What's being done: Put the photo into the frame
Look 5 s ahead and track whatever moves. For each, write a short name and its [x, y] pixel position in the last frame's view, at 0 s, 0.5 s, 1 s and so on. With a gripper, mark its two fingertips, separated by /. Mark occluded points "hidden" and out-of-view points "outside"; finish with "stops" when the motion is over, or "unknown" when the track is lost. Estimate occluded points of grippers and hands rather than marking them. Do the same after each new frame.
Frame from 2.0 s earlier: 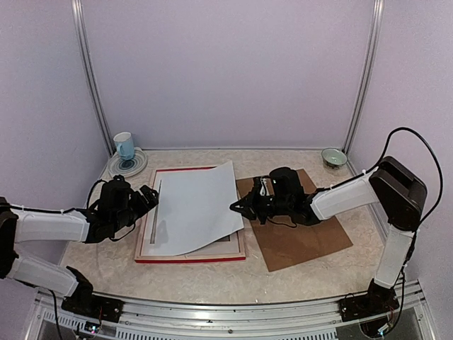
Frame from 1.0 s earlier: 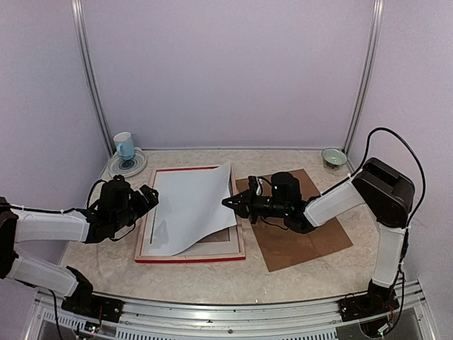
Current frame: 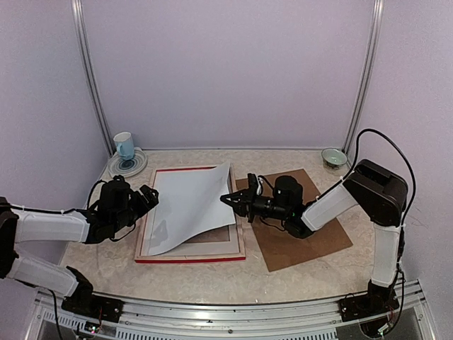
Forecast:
white photo sheet: [191, 208] [186, 209] [194, 209] [195, 210] [195, 210] [194, 208] [197, 204] [198, 197] [193, 196] stops
robot's right gripper: [221, 199]/[221, 199] [210, 195]/[214, 203] [224, 202]/[231, 210] [225, 202]/[232, 210] [227, 200]/[232, 207] [226, 201]/[227, 204] [223, 190]/[224, 192] [222, 181]/[222, 184] [214, 178]/[214, 180] [212, 176]/[212, 178] [203, 179]/[202, 181]

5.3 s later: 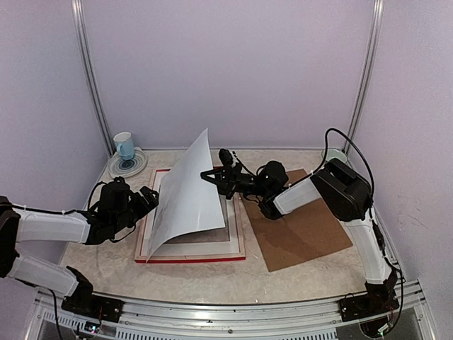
white photo sheet: [188, 195] [185, 196] [185, 196] [183, 196] [177, 187] [174, 206] [182, 217] [189, 218] [193, 211] [194, 207] [194, 204]
robot's left gripper: [139, 209]/[157, 193] [139, 210]/[157, 194] [139, 209]/[156, 194] [132, 202]/[149, 185] [127, 202]/[143, 185] [119, 201]/[134, 183] [118, 202]/[134, 184] [119, 205]/[135, 187] stops
robot's right gripper: [201, 176]/[201, 178] [200, 177]/[199, 179] [198, 177]/[197, 179] [195, 167]/[194, 169] [190, 152]/[189, 153] [190, 176]/[189, 177] [210, 198]/[210, 199] [213, 197]/[213, 197] [217, 186]/[217, 186] [224, 193]/[224, 193] [223, 195]/[223, 195]

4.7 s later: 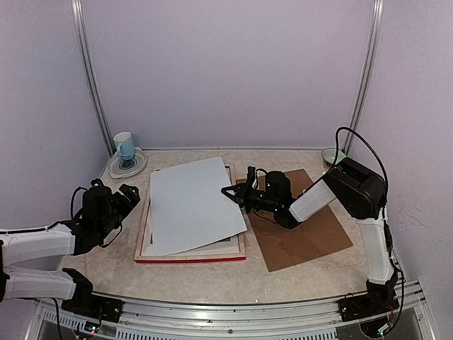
robot's left gripper: [121, 207]/[136, 189] [121, 207]/[136, 188] [125, 212]/[140, 194] stops
robot's right gripper: [223, 191]/[223, 191] [223, 195]/[223, 195] [221, 191]/[221, 191] [221, 188]/[221, 189] [217, 190]/[219, 193] [211, 193]/[215, 198] [208, 195]/[213, 201] [210, 197]/[212, 199] [210, 199]/[211, 200] stops

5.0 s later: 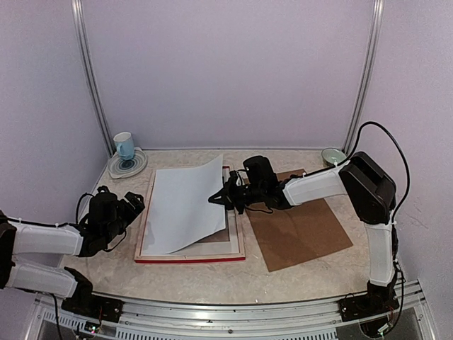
robot's left gripper: [126, 214]/[141, 197] [126, 214]/[141, 197] [126, 214]/[141, 197] [126, 214]/[141, 197] [126, 214]/[141, 197] [127, 215]/[143, 198] [136, 203]/[153, 187] [183, 178]/[205, 167] [252, 188]/[278, 186] [251, 208]/[279, 208] [245, 215]/[273, 214]
robot's right gripper: [209, 201]/[210, 201] [206, 198]/[211, 205] [201, 192]/[212, 202] [205, 200]/[221, 209] [213, 208]/[235, 215] [235, 194]/[259, 200] [279, 180]/[301, 189] [314, 182]/[332, 194] [327, 189]/[344, 203] stops

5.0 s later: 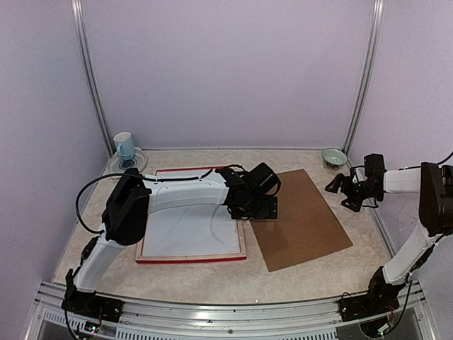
white photo sheet: [191, 211] [191, 211] [189, 211] [188, 211] [187, 211] [187, 211] [187, 211] [183, 211] stops
red wooden picture frame: [192, 212] [191, 212] [189, 212] [188, 212] [187, 212] [187, 212] [187, 212] [183, 212] stops
brown backing board: [291, 215] [291, 215] [290, 214] [289, 210] [288, 206] [287, 201] [286, 195] [279, 191] [271, 188] [263, 186] [260, 186]
robot's left gripper: [246, 215]/[273, 214] [245, 220]/[272, 218] [245, 220]/[272, 217] [247, 219]/[274, 216] [244, 217]/[270, 214] [243, 216]/[269, 210] [240, 213]/[265, 206] [231, 213]/[256, 204] [223, 202]/[247, 190] [224, 183]/[244, 167] [225, 163]/[240, 143]
robot's right gripper: [327, 188]/[342, 203] [325, 190]/[340, 205] [318, 187]/[331, 201] [315, 187]/[325, 202] [319, 168]/[323, 184] [321, 155]/[321, 172] [321, 143]/[316, 160] [307, 143]/[300, 162] [298, 137]/[290, 155] [282, 140]/[273, 158] [271, 149]/[262, 167]

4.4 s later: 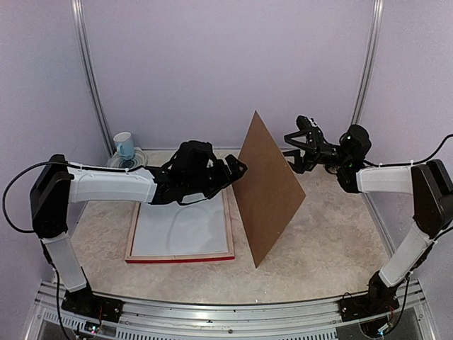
brown backing board: [264, 186] [260, 186] [256, 185] [252, 185] [246, 185] [231, 187] [220, 191] [215, 196] [209, 203] [205, 213] [203, 221]
robot's left gripper: [225, 183]/[246, 168] [224, 164]/[240, 145] [233, 146]/[247, 124] [233, 152]/[248, 130] [231, 156]/[247, 134] [218, 163]/[236, 142] [204, 171]/[220, 153] [195, 177]/[202, 169] [186, 185]/[187, 183] [172, 198]/[174, 197] [159, 213]/[163, 209]
robot's right gripper: [285, 139]/[276, 157] [272, 148]/[263, 166] [265, 154]/[256, 172] [258, 174]/[252, 190] [249, 188]/[249, 203] [241, 209]/[246, 222] [240, 209]/[245, 221] [239, 209]/[245, 221] [239, 210]/[246, 221] [249, 204]/[256, 216] [246, 200]/[253, 213]

